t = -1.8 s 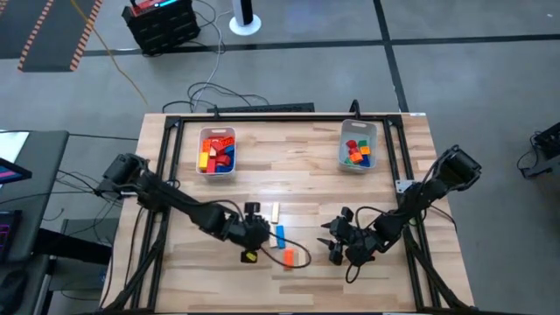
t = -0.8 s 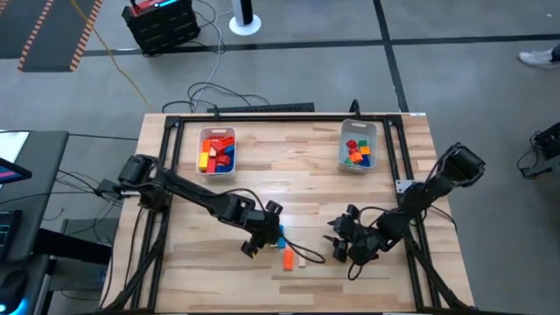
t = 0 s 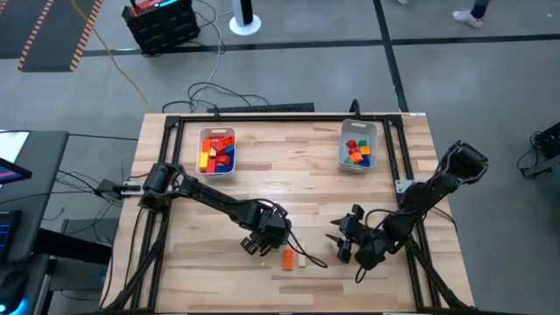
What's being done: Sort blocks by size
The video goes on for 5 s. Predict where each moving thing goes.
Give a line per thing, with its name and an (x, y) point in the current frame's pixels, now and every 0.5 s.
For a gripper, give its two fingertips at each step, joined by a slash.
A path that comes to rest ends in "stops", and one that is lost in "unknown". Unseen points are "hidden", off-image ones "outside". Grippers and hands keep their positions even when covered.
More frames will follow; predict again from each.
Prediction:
robot's left gripper: (272, 230)/(265, 238) (265, 226)/(261, 230) (246, 182)/(244, 187) (218, 152)/(220, 160) (252, 173)/(255, 182) (277, 202)/(275, 212) (276, 206)/(267, 210) (280, 209)/(270, 211) (276, 210)/(271, 211) (263, 179)/(261, 181) (219, 142)/(219, 146)

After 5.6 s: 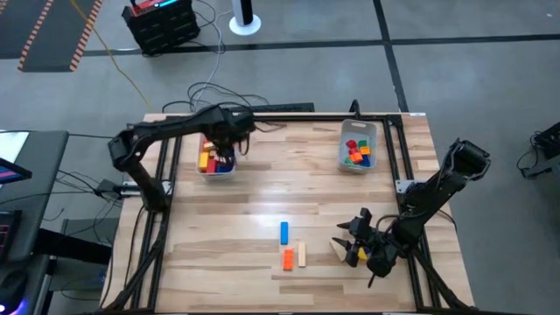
long blue block: (284, 233) (284, 233) (284, 233) hidden hidden hidden hidden hidden hidden hidden (225, 151)
robot's left gripper: (222, 141)/(223, 150) (274, 200)/(268, 207) (285, 216)/(278, 222) (286, 228)/(278, 232) (286, 226)/(277, 229) (287, 228)/(279, 231) (280, 226)/(276, 228) (268, 203)/(264, 207) (230, 152)/(229, 157) (216, 142)/(219, 154) (270, 201)/(268, 215)

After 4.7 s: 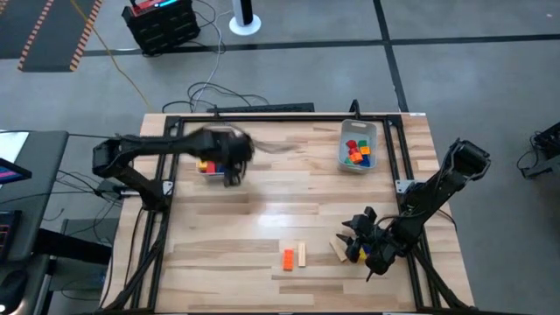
robot's left gripper: (236, 155)/(237, 168) (280, 222)/(277, 237) (293, 252)/(285, 265) (293, 239)/(287, 252) (285, 212)/(278, 225) (282, 221)/(271, 224) (282, 227)/(270, 229) (282, 227)/(270, 229) (280, 223)/(274, 225) (242, 161)/(239, 167) (219, 129)/(222, 141)

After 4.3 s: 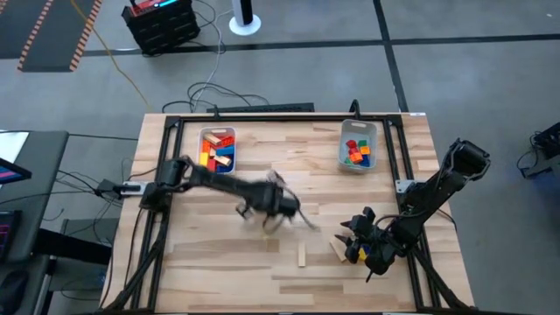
robot's left gripper: (261, 190)/(256, 195) (228, 136)/(229, 143) (220, 125)/(226, 143) (264, 182)/(262, 200) (297, 233)/(287, 248) (306, 251)/(293, 261) (300, 246)/(289, 255) (292, 242)/(288, 246) (256, 180)/(254, 184) (215, 134)/(218, 140) (215, 127)/(221, 136)

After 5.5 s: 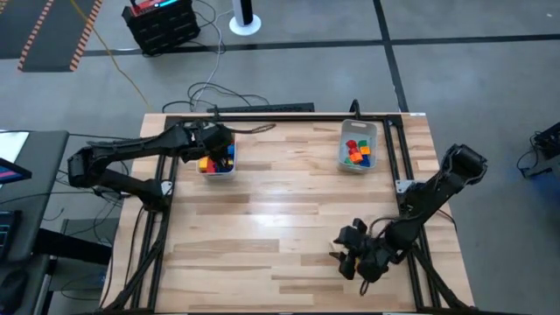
wooden plank block: (339, 249) hidden hidden hidden (309, 222) (282, 215) (274, 212) (271, 206) hidden hidden (223, 142)
robot's left gripper: (218, 137)/(223, 146) (221, 139)/(225, 149) (218, 143)/(223, 153) (236, 157)/(237, 168) (266, 187)/(265, 200) (269, 202)/(268, 215) (277, 204)/(276, 218) (277, 205)/(277, 212) (259, 179)/(260, 185) (218, 138)/(223, 142) (220, 129)/(228, 138)
robot's right gripper: (329, 254)/(334, 241) (334, 254)/(343, 242) (333, 256)/(342, 245) (335, 252)/(339, 246) (308, 221)/(312, 215) (280, 216)/(282, 208) (273, 215)/(275, 207) (273, 216)/(275, 206) (289, 215)/(293, 201) (300, 236)/(304, 222) (328, 235)/(333, 222)

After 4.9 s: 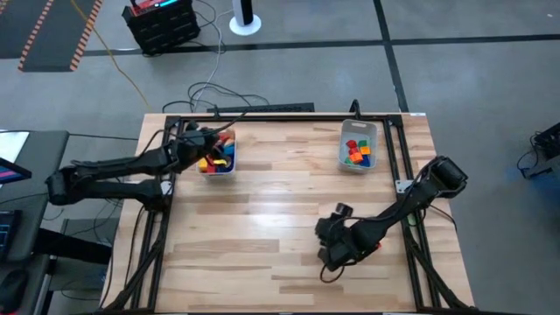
yellow block: hidden hidden hidden hidden hidden (299, 218) (282, 210) stops
robot's left gripper: (221, 130)/(228, 138) (229, 138)/(236, 149) (230, 142)/(236, 153) (230, 142)/(236, 153) (248, 174)/(248, 187) (273, 193)/(273, 207) (280, 199)/(282, 212) (288, 209)/(288, 220) (288, 210)/(288, 219) (288, 208)/(289, 214) (289, 206)/(289, 211)
robot's right gripper: (318, 232)/(323, 219) (352, 257)/(358, 244) (359, 263)/(366, 252) (356, 263)/(361, 254) (333, 238)/(336, 232) (292, 220)/(294, 213) (277, 217)/(279, 209) (277, 216)/(278, 209) (277, 217)/(278, 209) (277, 217)/(278, 209) (276, 214)/(279, 200)

